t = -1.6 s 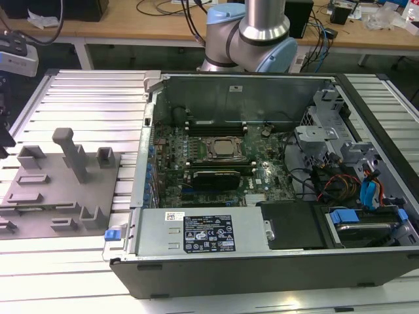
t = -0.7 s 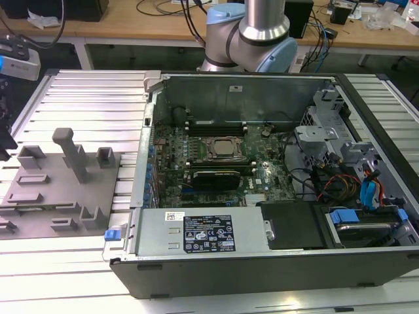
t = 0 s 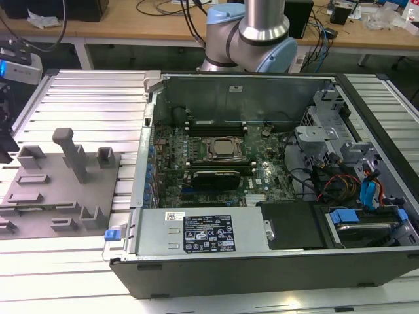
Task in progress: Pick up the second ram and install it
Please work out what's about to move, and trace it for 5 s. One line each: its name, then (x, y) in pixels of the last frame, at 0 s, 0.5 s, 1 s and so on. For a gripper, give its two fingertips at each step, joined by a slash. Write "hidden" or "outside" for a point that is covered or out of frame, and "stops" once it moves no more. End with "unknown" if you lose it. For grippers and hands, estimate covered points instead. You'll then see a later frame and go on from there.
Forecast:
gripper: (14, 150)/(7, 162) (15, 152)/(8, 163) (16, 154)/(10, 165) (18, 156)/(11, 167) (19, 158)/(13, 169) (21, 160)/(15, 171) (22, 162)/(16, 173) (23, 163)/(17, 174) (23, 164)/(18, 176) (24, 166)/(19, 177) (25, 168)/(20, 179)

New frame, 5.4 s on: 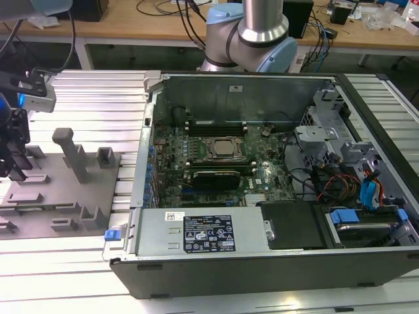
gripper: (26, 169)/(20, 180) (27, 170)/(21, 181) (28, 172)/(22, 183) (29, 173)/(24, 184) (29, 177)/(24, 188) (29, 180)/(24, 191) (29, 183)/(24, 194) (30, 184)/(25, 196) (31, 186)/(26, 197) (32, 187)/(27, 198) (33, 189)/(28, 200)

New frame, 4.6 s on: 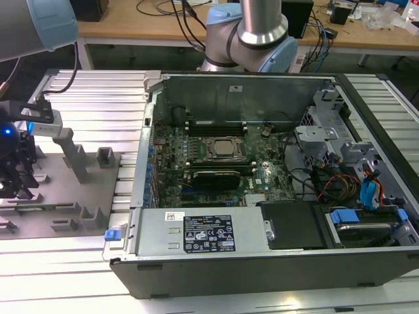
gripper: (32, 187)/(27, 198) (33, 189)/(28, 200) (34, 192)/(28, 203) (35, 194)/(29, 205) (35, 196)/(30, 207) (38, 200)/(33, 211) (40, 202)/(35, 213) (40, 203)/(35, 214) (39, 204)/(36, 213) (38, 207)/(37, 210) (38, 207)/(37, 210)

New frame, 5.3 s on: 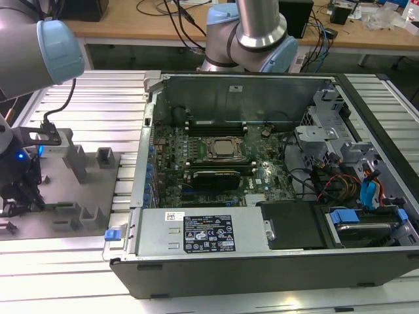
green RAM stick: (37, 207) (37, 207) (37, 206) (37, 205) (36, 203) (35, 200) (35, 197) (34, 196) (34, 194) (34, 192) (33, 190)
gripper: (38, 207)/(37, 210) (38, 207)/(37, 210) (38, 206)/(37, 209) (37, 205)/(37, 208) (37, 203)/(36, 206) (36, 200)/(35, 203) (34, 197)/(33, 199) (33, 195)/(32, 198) (32, 193)/(31, 196) (31, 192)/(30, 194) (30, 190)/(29, 193)

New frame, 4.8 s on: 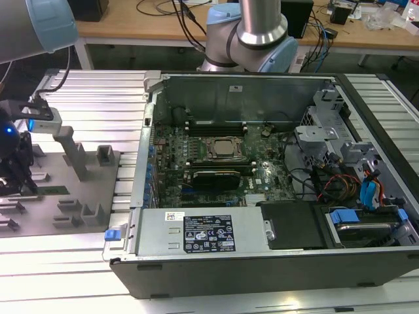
green RAM stick: (33, 191) (33, 189) (33, 187) (32, 186) (32, 184) (31, 183) (30, 179) (29, 174) (28, 168) (27, 165) (27, 163)
gripper: (30, 191)/(29, 194) (29, 189)/(29, 192) (29, 187)/(28, 190) (28, 186)/(27, 188) (27, 184)/(26, 187) (26, 183)/(26, 185) (24, 179)/(23, 181) (21, 174)/(20, 176) (17, 168)/(16, 171) (16, 165)/(15, 168) (14, 162)/(13, 165)

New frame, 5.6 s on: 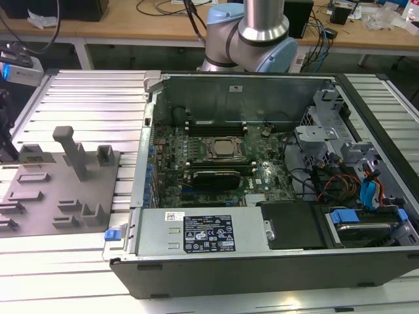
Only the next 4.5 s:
green RAM stick: (26, 158) (25, 155) (24, 151) (24, 146) (23, 142) (23, 137) (22, 132) (22, 127) (21, 122) (21, 119)
gripper: (12, 158)/(11, 160) (11, 155)/(10, 157) (9, 151)/(8, 154) (7, 146)/(7, 149) (6, 142)/(5, 144) (4, 137)/(3, 139) (3, 132)/(2, 134) (2, 127)/(1, 129) (1, 121)/(1, 124) (1, 118)/(0, 121)

